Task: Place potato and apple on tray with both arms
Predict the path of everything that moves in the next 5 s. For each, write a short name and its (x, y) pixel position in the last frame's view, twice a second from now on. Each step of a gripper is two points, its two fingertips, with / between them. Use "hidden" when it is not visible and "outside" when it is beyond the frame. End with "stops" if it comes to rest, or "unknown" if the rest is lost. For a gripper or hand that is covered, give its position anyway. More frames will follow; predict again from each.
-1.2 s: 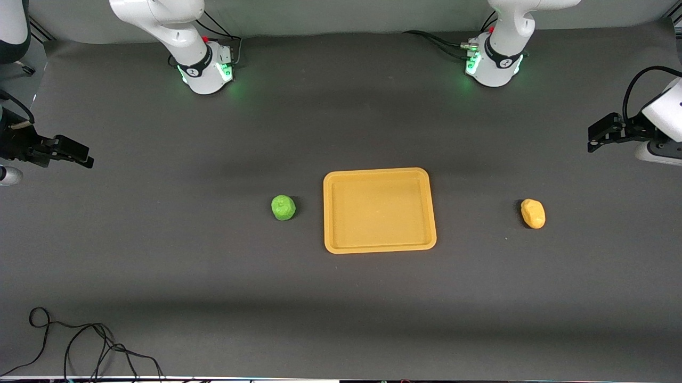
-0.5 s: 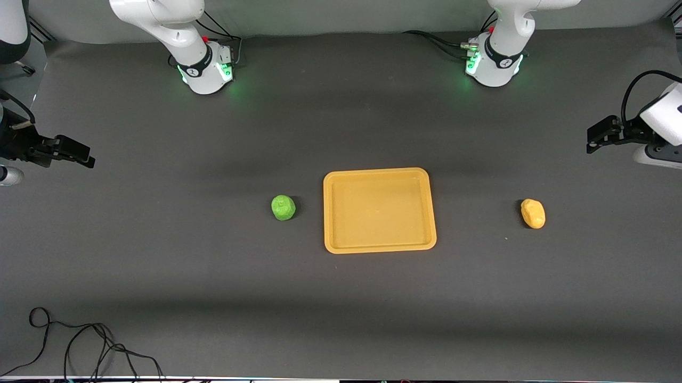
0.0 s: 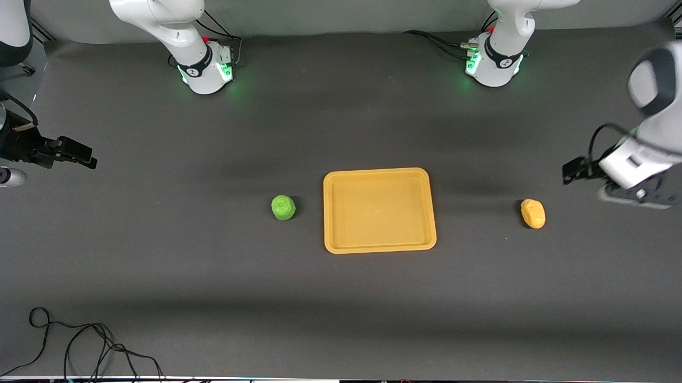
green apple: (282, 207) (282, 207) (282, 207) (282, 207) (282, 207) (282, 207) (282, 207) (282, 207) (281, 209) (278, 203) (292, 195)
yellow potato: (533, 214) (535, 214) (536, 215) (536, 218) (477, 213) hidden hidden hidden (417, 206) stops
robot's left gripper: (568, 181)/(608, 186) (539, 210)/(570, 214) (526, 210)/(553, 213) (535, 213)/(552, 214) (464, 215)/(483, 215) (412, 206)/(429, 205) (410, 204)/(428, 203) (413, 213)/(443, 211) (532, 193)/(572, 195) (596, 161)/(642, 165) (588, 160)/(635, 165)
robot's right gripper: (54, 164)/(94, 165) (56, 165)/(95, 165) (57, 165)/(96, 165) (74, 166)/(114, 165) (176, 166)/(215, 167) (245, 168)/(281, 170) (256, 191)/(287, 193) (267, 205)/(294, 207) (273, 211)/(294, 212) (254, 204)/(278, 205) (308, 181)/(334, 181)

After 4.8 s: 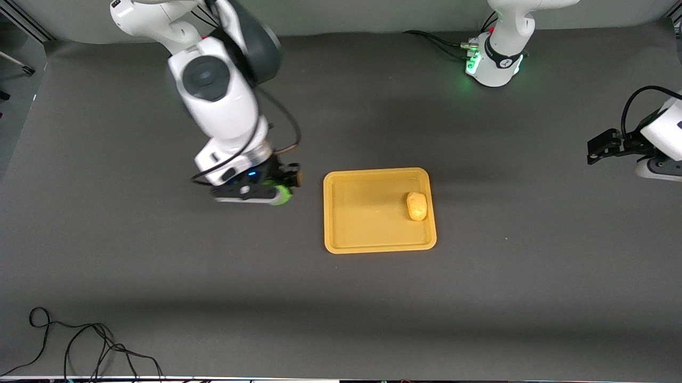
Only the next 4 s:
green apple: (277, 193) (312, 199) (346, 206) (373, 211) stops
robot's right gripper: (264, 190)/(291, 191) (349, 176)/(374, 177) (365, 202)/(386, 203) (360, 212)/(386, 212) (328, 195)/(363, 200) (215, 171)/(257, 174) (97, 163)/(138, 164) (52, 165)/(91, 167) (57, 163)/(95, 165)

